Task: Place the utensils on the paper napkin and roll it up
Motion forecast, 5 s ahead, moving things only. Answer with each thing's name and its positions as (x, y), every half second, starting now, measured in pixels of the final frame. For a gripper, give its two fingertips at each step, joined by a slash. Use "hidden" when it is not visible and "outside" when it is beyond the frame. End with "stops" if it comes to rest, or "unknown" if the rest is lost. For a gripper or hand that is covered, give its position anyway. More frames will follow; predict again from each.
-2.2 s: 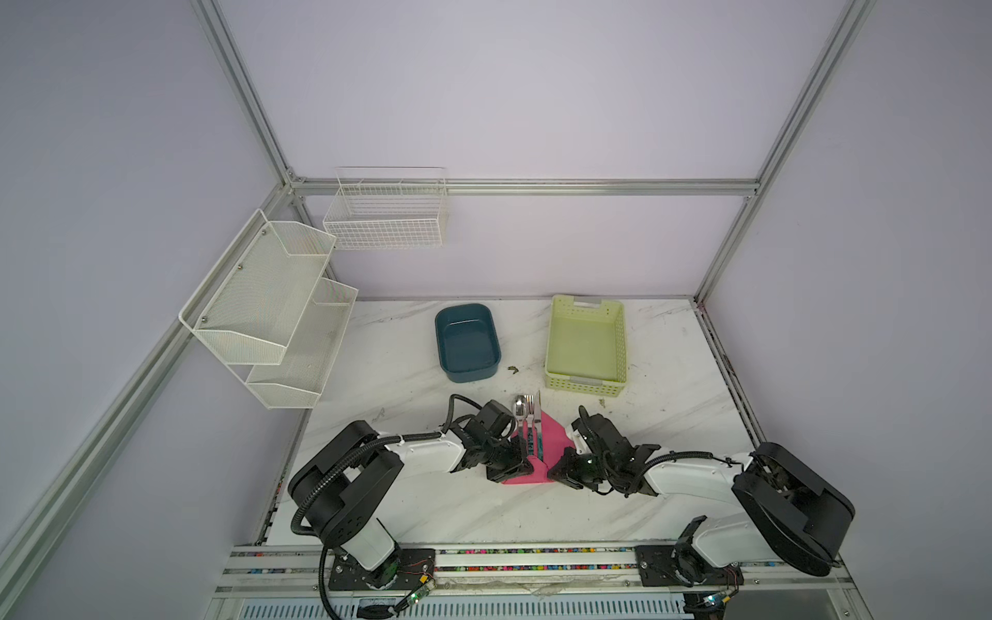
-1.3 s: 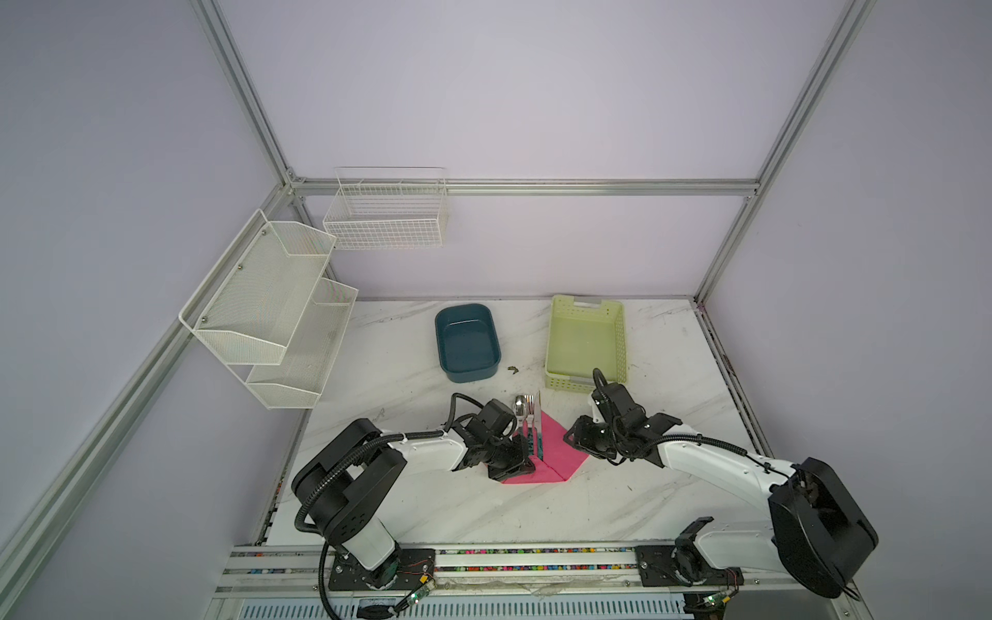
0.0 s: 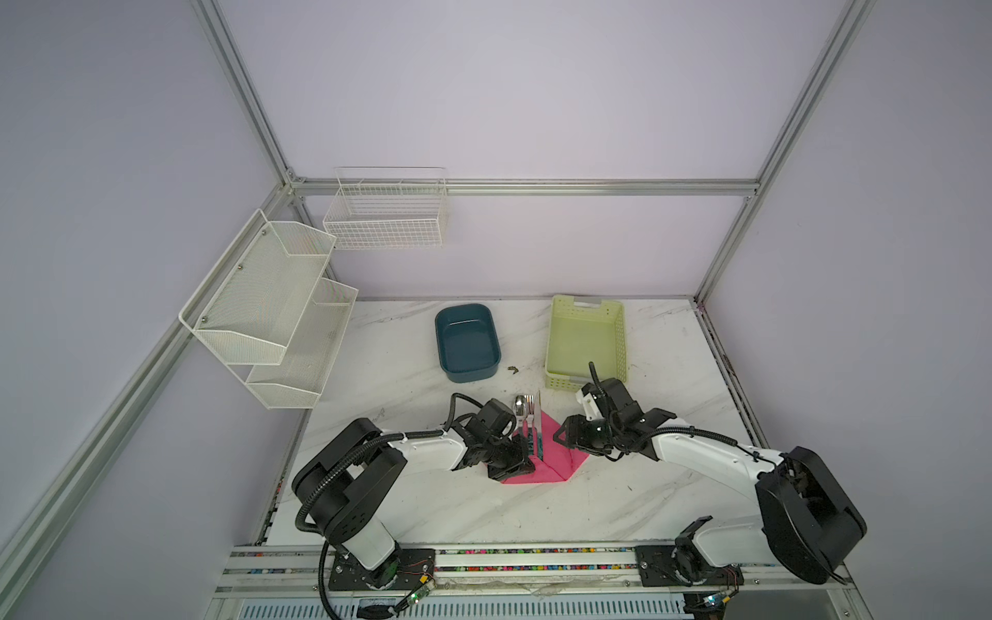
robot's right gripper: (555, 437)/(571, 442) (574, 445)/(594, 450) (555, 449)/(570, 454) (556, 430)/(568, 435) (569, 437)/(586, 441) (564, 448)/(579, 453) (546, 447)/(557, 455) (542, 434)/(554, 441) (546, 437)/(553, 441) (546, 447)/(556, 452) (548, 446)/(558, 451)

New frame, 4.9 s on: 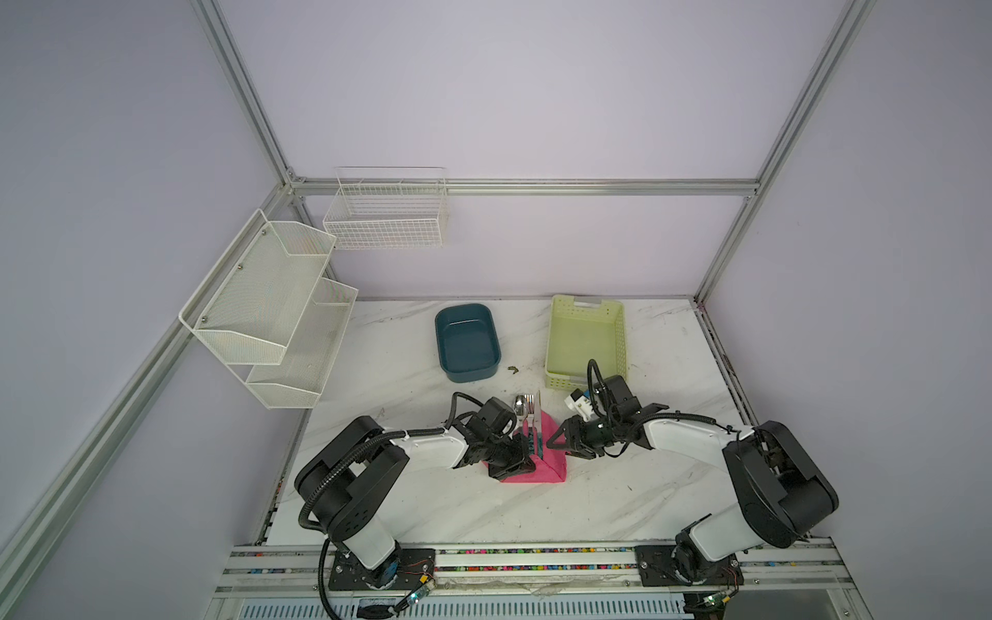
robot's right gripper: (547, 446)/(558, 451) (550, 445)/(559, 449) (562, 442)/(570, 444) (569, 441)/(572, 442) (561, 437)/(563, 438) (545, 437)/(546, 437) (534, 433)/(535, 434) (526, 437)/(526, 438) (522, 444)/(523, 445) stops

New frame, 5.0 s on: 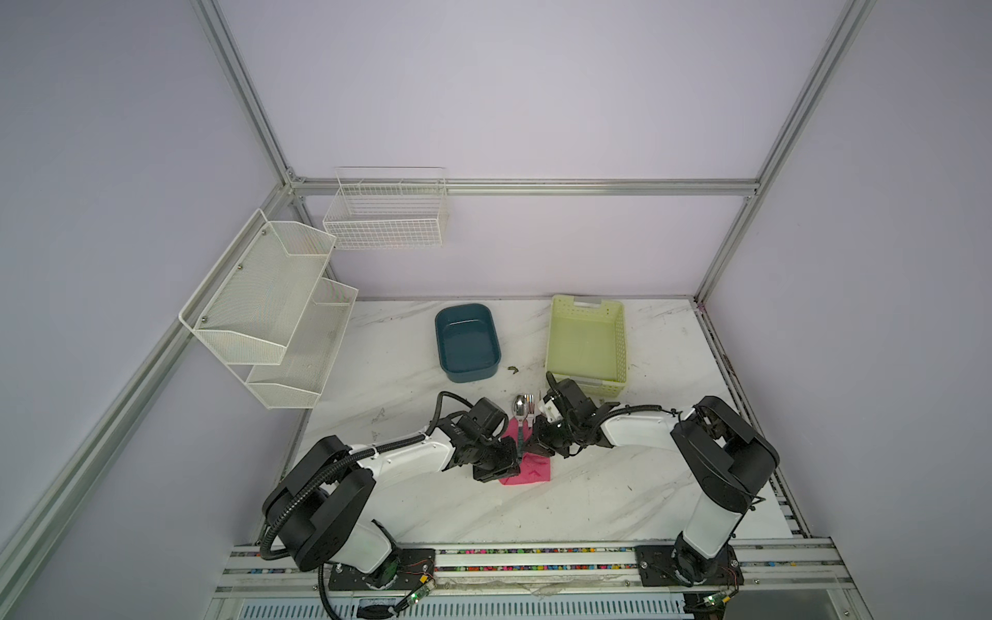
robot's left gripper: (518, 472)/(519, 471) (514, 477)/(516, 477) (512, 477)/(513, 477) (514, 477)/(514, 477) (514, 477)/(515, 476) (514, 477)/(515, 476) (514, 477)/(515, 476) (513, 476)/(514, 476) (493, 455)/(494, 455) (486, 448)/(488, 448) (494, 448)/(495, 448)
robot's right gripper: (523, 449)/(523, 449) (522, 449)/(523, 449) (523, 446)/(523, 446) (515, 446)/(516, 447) (510, 450)/(510, 450) (506, 450)/(507, 450) (506, 451)/(506, 452) (503, 449)/(504, 450) stops

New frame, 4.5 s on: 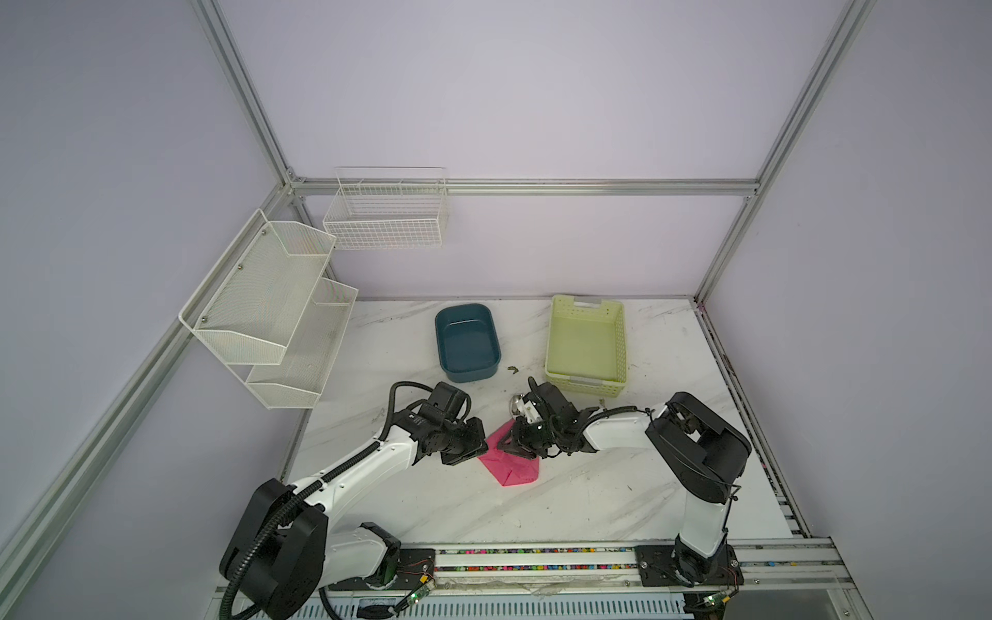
robot's left gripper: (486, 448)/(488, 448) (494, 448)/(495, 448) (500, 451)/(501, 451) (500, 454)/(500, 454) (500, 454)/(500, 454) (500, 454)/(500, 454) (499, 455)/(500, 455) (513, 433)/(513, 433) (516, 443)/(516, 443) stops
robot's right gripper: (498, 447)/(504, 450) (499, 447)/(505, 450) (502, 449)/(504, 451) (501, 449)/(505, 451) (506, 444)/(509, 446) (507, 461)/(508, 461) (514, 468)/(515, 468) (515, 469)/(516, 469) (516, 469)/(517, 469) (517, 467)/(520, 468) (532, 468)/(533, 469)

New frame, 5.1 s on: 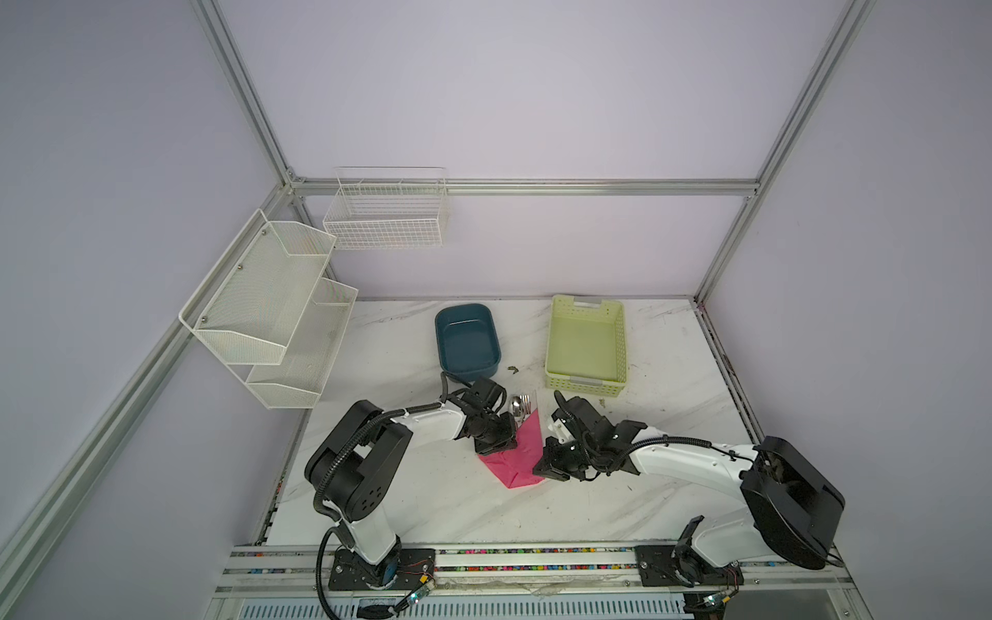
robot's right gripper: (534, 472)/(535, 473) (539, 478)/(540, 479) (544, 476)/(545, 477) (549, 464)/(550, 465) (543, 465)/(544, 465) (544, 457)/(545, 457) (542, 453)/(543, 453) (543, 442)/(544, 442) (545, 442)/(545, 442) (541, 431)/(542, 431) (544, 431)/(545, 431)

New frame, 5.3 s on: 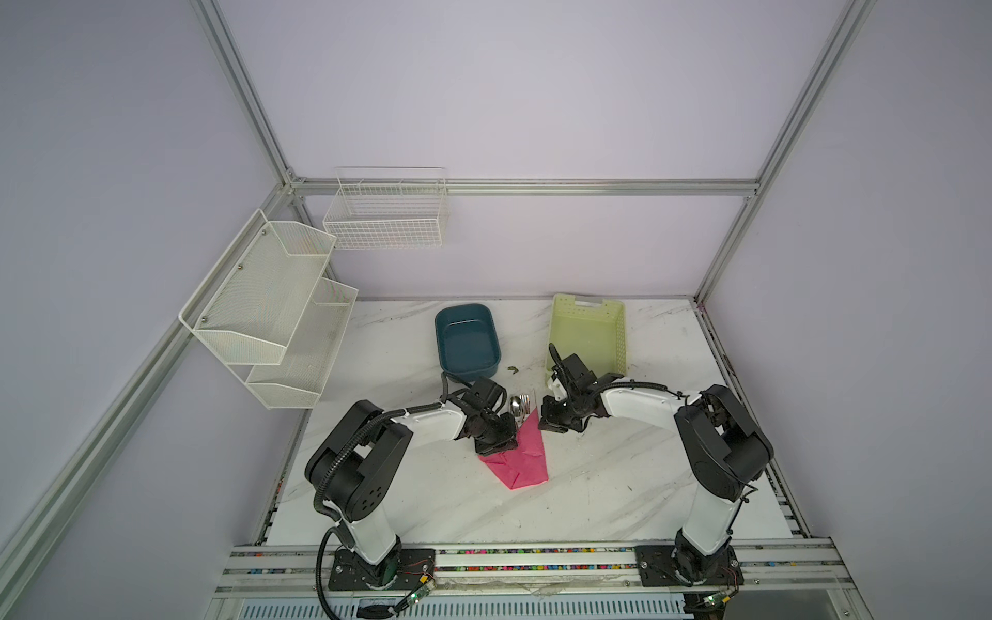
robot's left gripper: (516, 446)/(517, 446) (516, 446)/(517, 446) (516, 446)/(517, 446) (516, 446)/(517, 446) (516, 446)/(517, 446) (515, 446)/(515, 446) (514, 444)/(515, 444) (513, 457)/(513, 457) (514, 457)/(514, 457) (512, 457)/(512, 457) (500, 458)/(502, 457)
robot's right gripper: (540, 427)/(541, 427) (543, 425)/(544, 426) (538, 420)/(538, 420) (538, 413)/(539, 413) (514, 437)/(515, 437) (518, 445)/(519, 446) (518, 445)/(519, 445) (518, 445)/(519, 445) (519, 456)/(520, 456) (525, 465)/(526, 465) (522, 466)/(523, 466)

